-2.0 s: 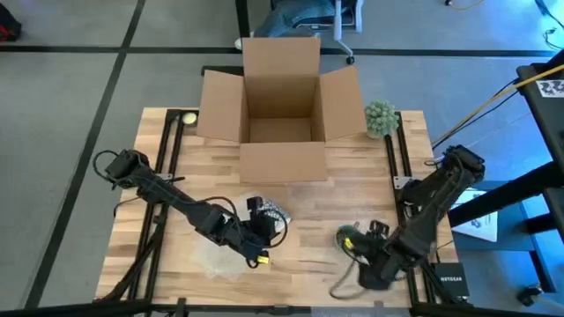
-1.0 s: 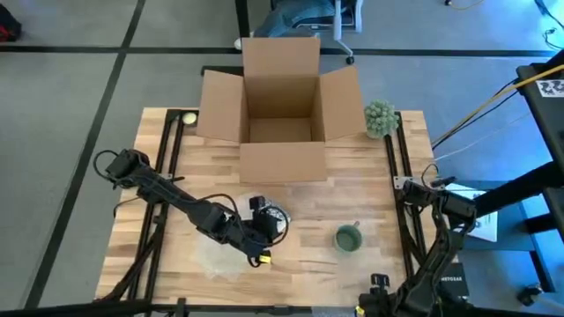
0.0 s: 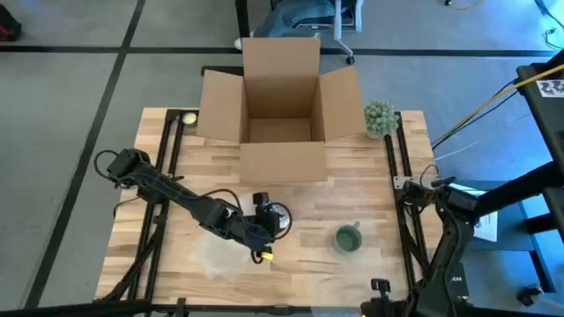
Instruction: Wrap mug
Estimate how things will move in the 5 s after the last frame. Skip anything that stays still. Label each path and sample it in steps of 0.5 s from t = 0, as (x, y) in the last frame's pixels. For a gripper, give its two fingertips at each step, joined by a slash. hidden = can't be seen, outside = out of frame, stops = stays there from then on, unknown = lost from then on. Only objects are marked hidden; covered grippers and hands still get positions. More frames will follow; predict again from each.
green mug: (348, 239) (348, 239) (348, 240) (348, 240) hidden hidden hidden hidden hidden (323, 239) (321, 238)
clear bubble wrap sheet: (344, 313) (340, 312) (340, 306) (344, 272) (329, 238) (328, 221) (326, 225) (323, 228) stops
left gripper: (284, 229)/(280, 217) (284, 231)/(280, 217) (284, 231)/(280, 217) (285, 229)/(282, 216) (285, 229)/(284, 216) (287, 232)/(286, 219) (294, 237)/(293, 224) (301, 243)/(300, 229) (310, 236)/(308, 223) stops
right gripper: (360, 313)/(361, 306) (353, 311)/(356, 306) (354, 309)/(357, 305) (348, 274)/(350, 270) (326, 237)/(329, 234) (315, 225)/(319, 222) (308, 226)/(312, 222) (302, 226)/(305, 223) (304, 222)/(307, 219) (323, 227)/(327, 219) (327, 246)/(329, 234)

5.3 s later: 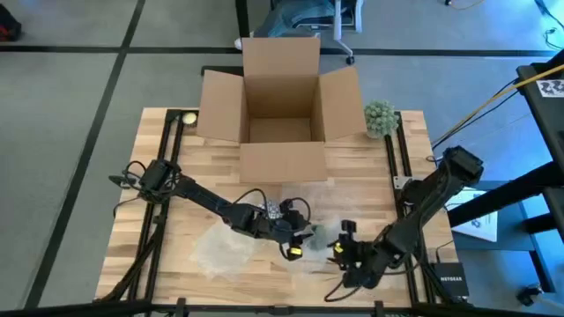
right gripper: (328, 259)/(328, 246) (319, 247)/(320, 237) (310, 236)/(312, 228) (305, 227)/(308, 222) (308, 224)/(310, 218) (304, 229)/(307, 224) (304, 230)/(306, 224) (303, 232)/(306, 225) (307, 230)/(310, 222) (317, 231)/(319, 221) (330, 237)/(331, 225)

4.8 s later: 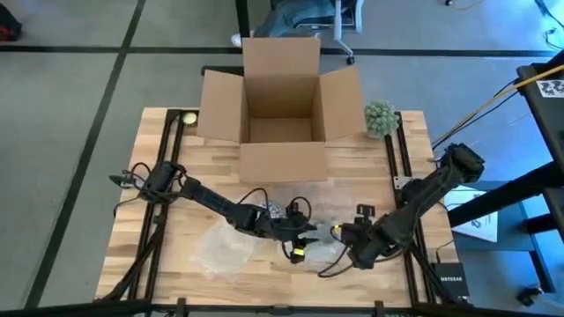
left gripper: (319, 240)/(317, 228) (319, 240)/(317, 228) (318, 239)/(316, 227) (295, 246)/(294, 234) (304, 243)/(302, 230) (311, 241)/(308, 227) (315, 239)/(313, 226) stops
right gripper: (336, 239)/(337, 226) (321, 234)/(323, 223) (308, 226)/(310, 219) (302, 219)/(305, 214) (301, 217)/(304, 213) (301, 218)/(304, 214) (301, 219)/(304, 215) (304, 222)/(307, 217) stops

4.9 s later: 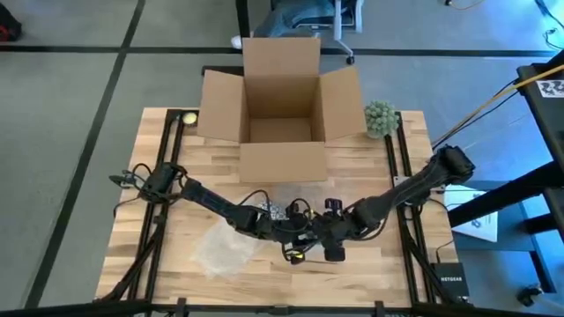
left gripper: (316, 240)/(314, 229) (316, 240)/(315, 229) (318, 240)/(316, 229) (318, 240)/(316, 229) (317, 240)/(316, 229) (313, 236)/(310, 224) (309, 232)/(305, 219) stops

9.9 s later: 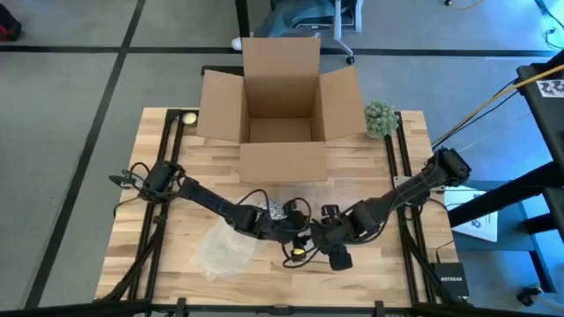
green mug: hidden hidden (319, 240) (337, 256) (337, 256) (337, 256) (337, 256) (337, 255) (337, 255) (330, 253) (323, 248)
clear bubble wrap sheet: (310, 222) (314, 225) (322, 233) (333, 241) (333, 241) (333, 240) (333, 239) (332, 238) (332, 237) (325, 234) (316, 231)
left gripper: (313, 236)/(310, 224) (311, 236)/(309, 224) (310, 234)/(307, 222) (318, 225)/(314, 215) (316, 214)/(313, 205) (312, 216)/(310, 208) (313, 217)/(311, 210) (315, 216)/(313, 212) (319, 217)/(317, 214) (323, 225)/(321, 221) (324, 233)/(322, 230)
right gripper: (306, 228)/(309, 222) (307, 232)/(310, 227) (314, 244)/(317, 238) (323, 257)/(327, 252) (323, 258)/(327, 253) (323, 258)/(327, 253) (323, 258)/(329, 250) (324, 257)/(331, 247) (333, 264)/(340, 253) (341, 268)/(347, 255) (333, 259)/(340, 246)

